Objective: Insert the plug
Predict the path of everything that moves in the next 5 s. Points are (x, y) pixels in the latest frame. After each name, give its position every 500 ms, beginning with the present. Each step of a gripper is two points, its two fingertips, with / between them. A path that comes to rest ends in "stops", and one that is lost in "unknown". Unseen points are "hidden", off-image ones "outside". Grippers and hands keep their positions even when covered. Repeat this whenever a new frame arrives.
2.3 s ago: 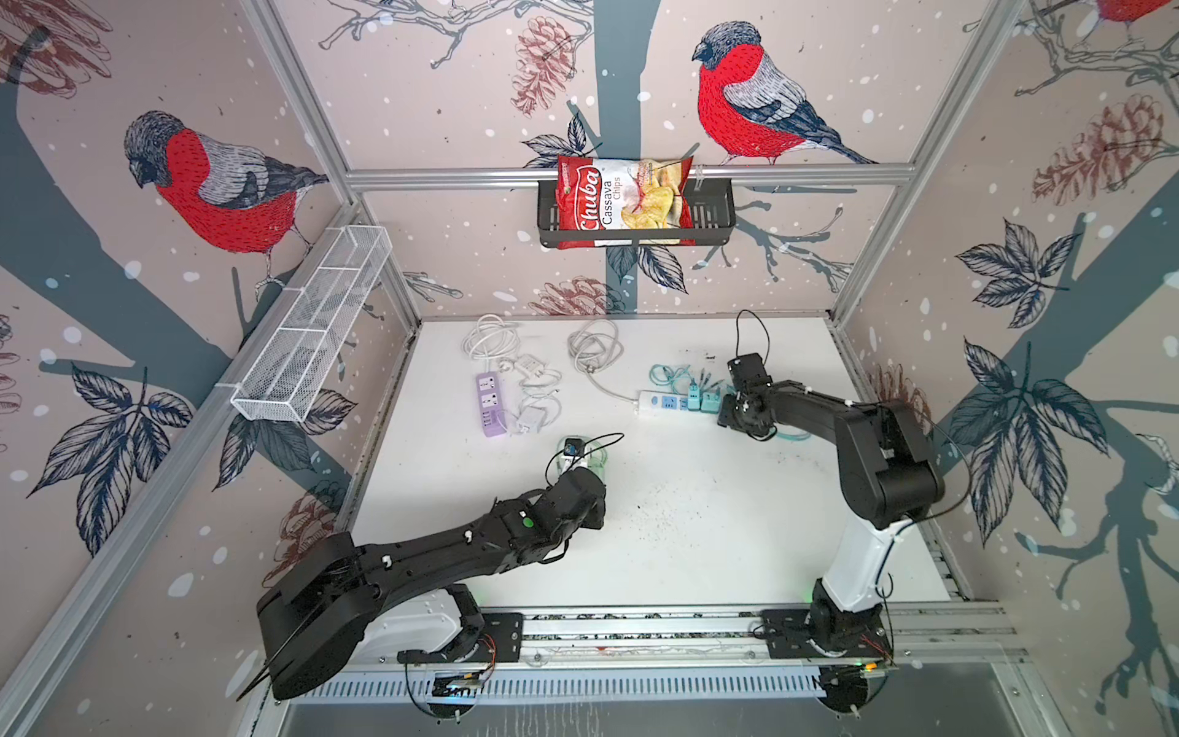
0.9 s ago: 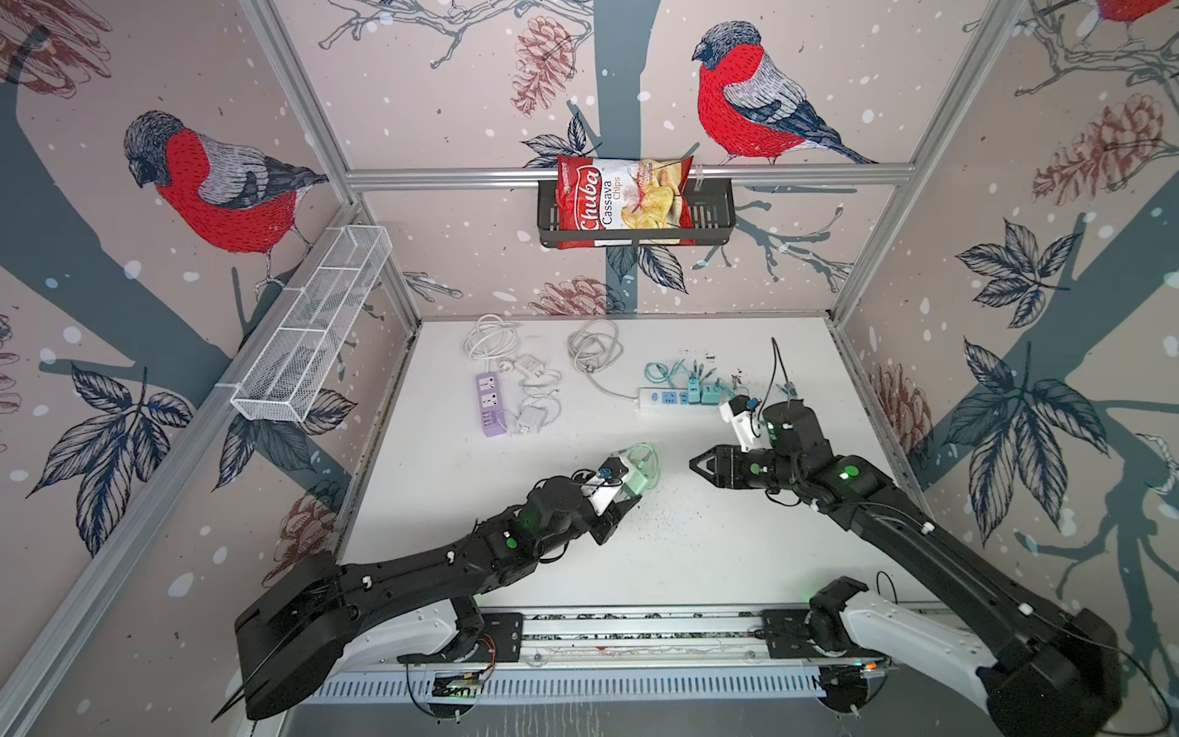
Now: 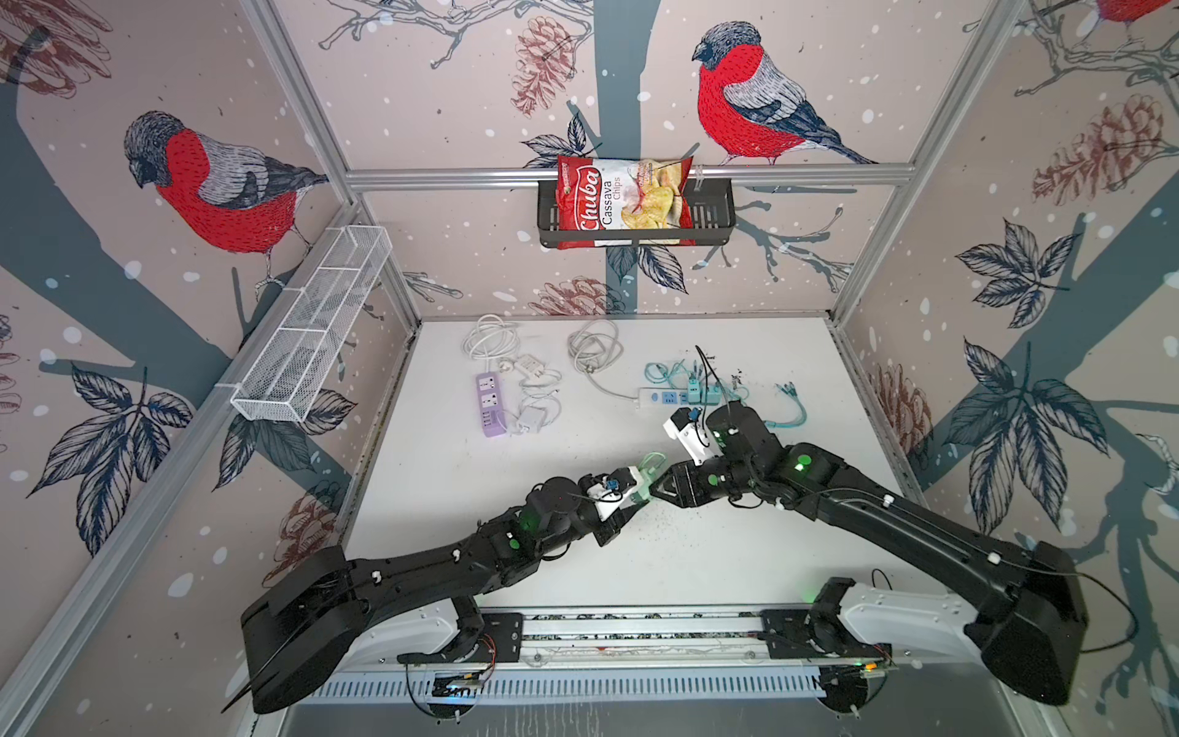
green plug with cable: (647, 475) (648, 476) (650, 476) (667, 466) (712, 456) (757, 455) (753, 455) (756, 452) stops
robot's left gripper: (635, 481)/(647, 501) (636, 481)/(648, 502) (635, 480)/(650, 506) (634, 466)/(657, 505) (616, 418)/(651, 444) (627, 370)/(647, 382) (629, 363)/(646, 371) (633, 374)/(647, 379) (635, 394)/(647, 397) (648, 426)/(660, 430) (650, 437)/(661, 441)
robot's right gripper: (651, 490)/(664, 487) (645, 491)/(656, 487) (646, 492)/(651, 491) (661, 477)/(670, 475) (755, 438)/(767, 441) (761, 457)/(772, 461) (749, 460)/(760, 464) (757, 455)/(769, 459) (769, 454)/(780, 459) (779, 454)/(790, 460) (756, 452)/(766, 457)

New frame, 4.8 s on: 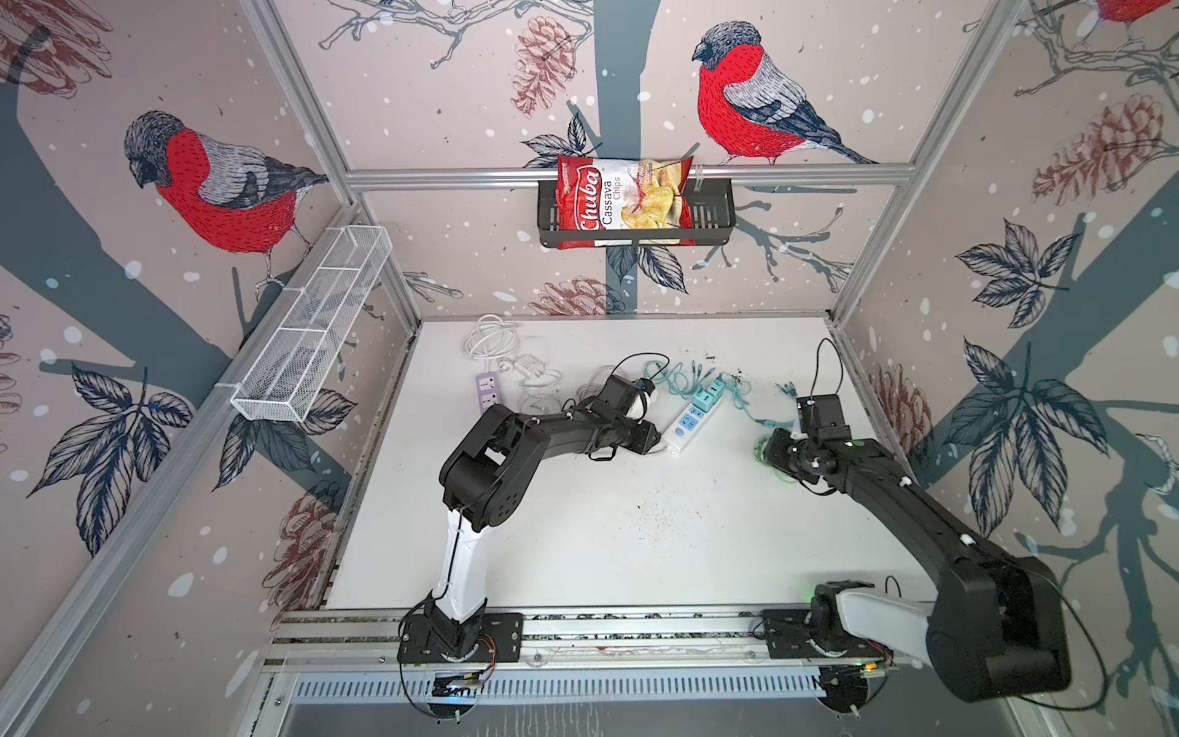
green plug with cable: (770, 453) (759, 453) (759, 443) (764, 434) (746, 429) (729, 422) (723, 422) stops
robot's left gripper: (648, 436)/(659, 441) (655, 441)/(666, 446) (680, 461)/(691, 465) (688, 469)/(699, 474) (667, 465)/(680, 470) (658, 457)/(670, 461) stops
robot's right gripper: (767, 452)/(777, 458) (750, 450)/(759, 456) (750, 436)/(759, 441) (780, 422)/(789, 428) (727, 423)/(737, 427) (711, 419)/(721, 423) (704, 415)/(714, 418) (697, 414)/(707, 417) (703, 421)/(713, 424) stops

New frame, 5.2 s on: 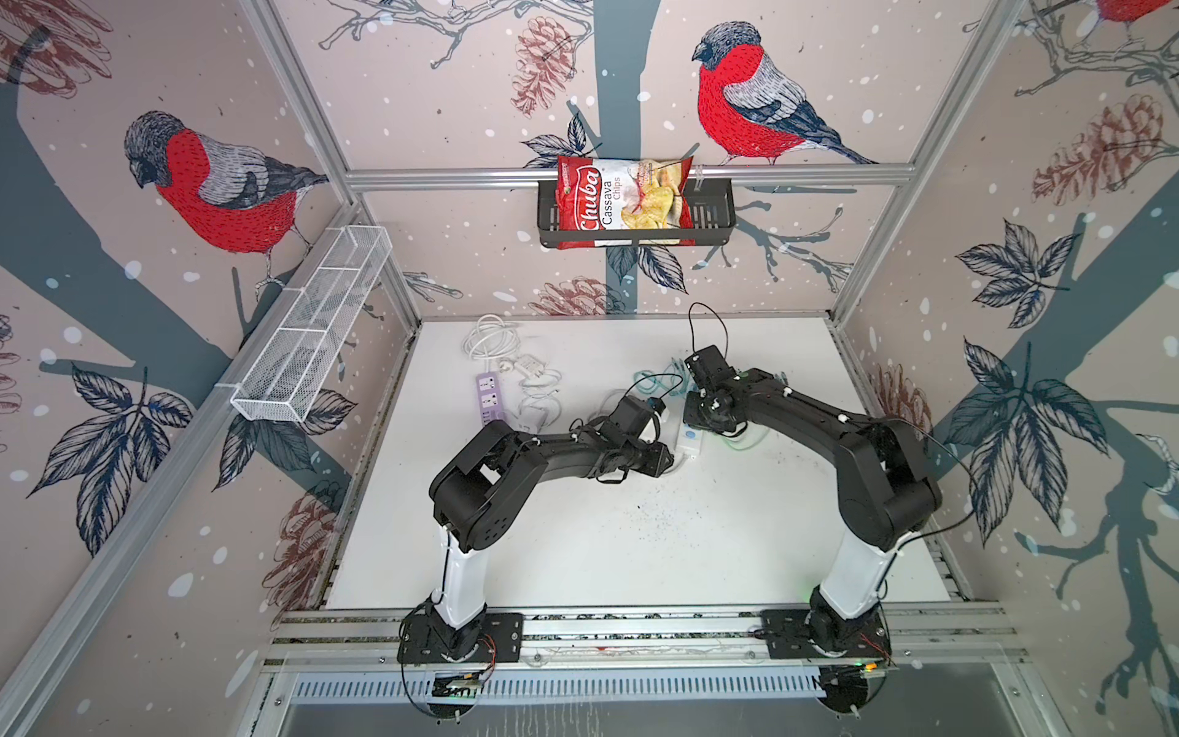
green plug with cable: (715, 420) (710, 413) (707, 406) (706, 395) stops
white and blue power strip: (693, 418) (689, 412) (687, 400) (687, 387) stops
robot's left gripper: (662, 459)/(674, 463) (658, 449)/(670, 453) (624, 433)/(637, 437) (587, 427)/(604, 429) (570, 428)/(589, 430) (563, 427)/(583, 429) (553, 415)/(579, 417) (511, 398)/(549, 396) (477, 392)/(528, 385) (456, 398)/(506, 384) (449, 400)/(498, 392)
robot's right gripper: (694, 421)/(704, 423) (691, 415)/(701, 416) (689, 407)/(699, 409) (688, 393)/(699, 395) (683, 390)/(696, 392) (676, 395)/(693, 398) (681, 396)/(703, 399) (706, 380)/(732, 386) (721, 362)/(763, 370) (736, 354)/(778, 364) (756, 325)/(801, 339)

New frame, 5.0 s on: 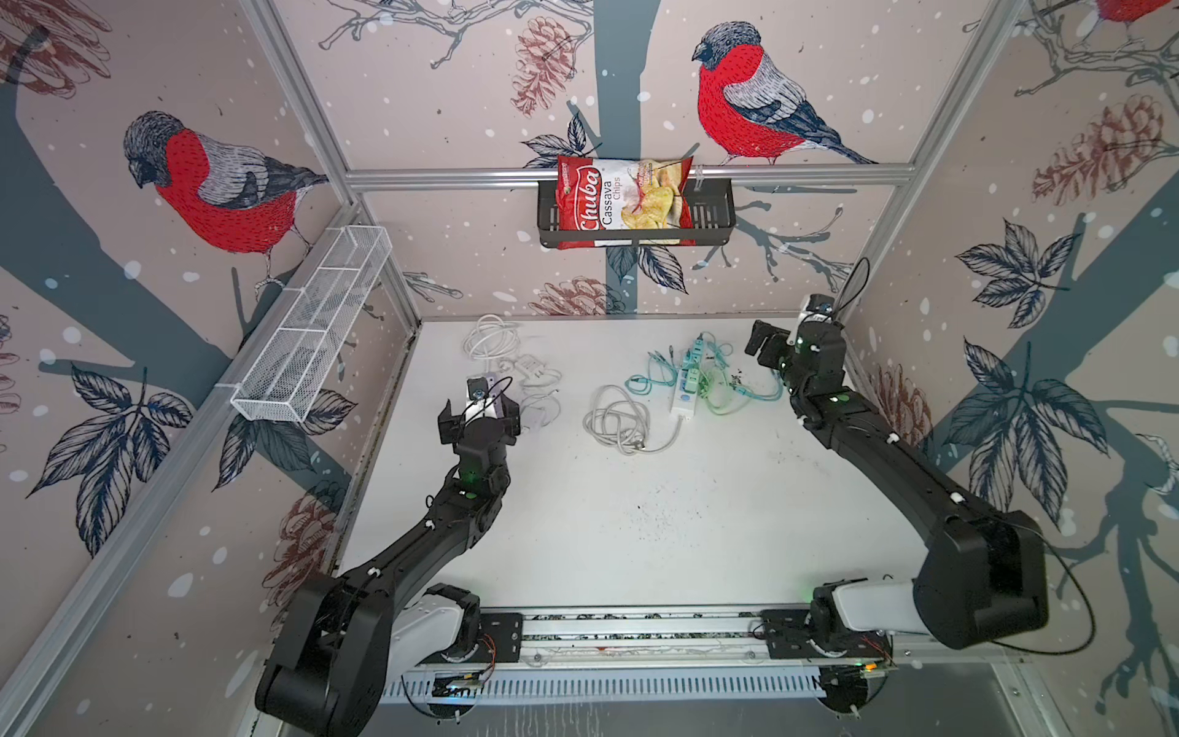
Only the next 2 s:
robot's left gripper: (450, 403)/(499, 396) (456, 427)/(503, 424) (460, 429)/(506, 427) (461, 437)/(507, 436) (461, 439)/(507, 438)
robot's right gripper: (757, 323)/(803, 337) (768, 368)/(814, 378) (787, 397)/(834, 406) (772, 433)/(818, 436) (796, 417)/(844, 431)

